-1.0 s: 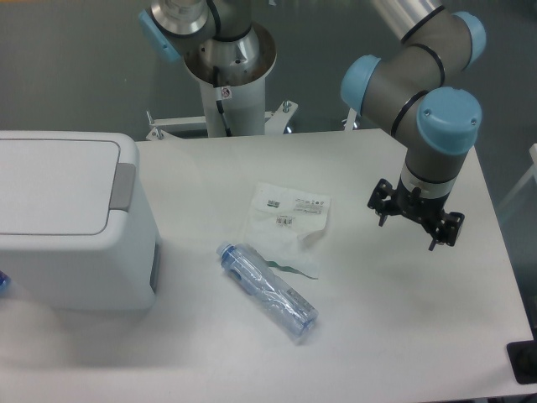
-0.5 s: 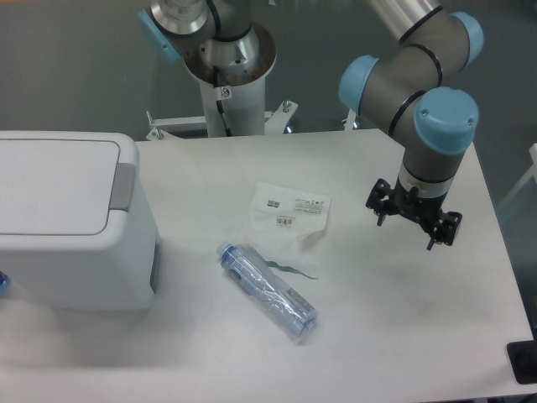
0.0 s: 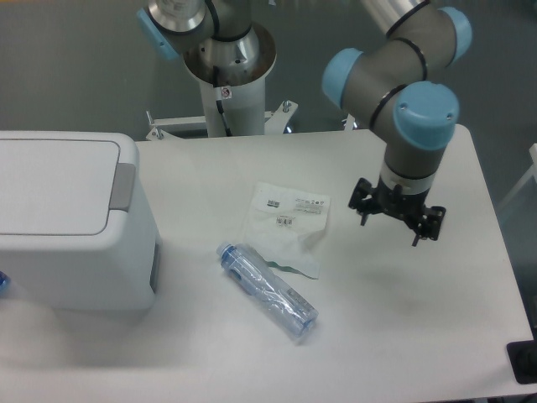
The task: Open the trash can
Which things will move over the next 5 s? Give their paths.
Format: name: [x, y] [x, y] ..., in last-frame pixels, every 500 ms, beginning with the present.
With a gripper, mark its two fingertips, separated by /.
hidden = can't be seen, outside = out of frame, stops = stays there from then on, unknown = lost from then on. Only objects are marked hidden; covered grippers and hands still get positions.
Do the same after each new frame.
gripper: [415, 239]/[367, 220] [369, 249]/[320, 233] [307, 257]/[253, 249] [259, 240]/[203, 232] [219, 204]/[157, 191] [201, 195]/[140, 181] [192, 204]/[133, 189] [189, 206]/[130, 190] [190, 208]/[131, 193] [189, 206]/[129, 191] [206, 212]/[144, 197]

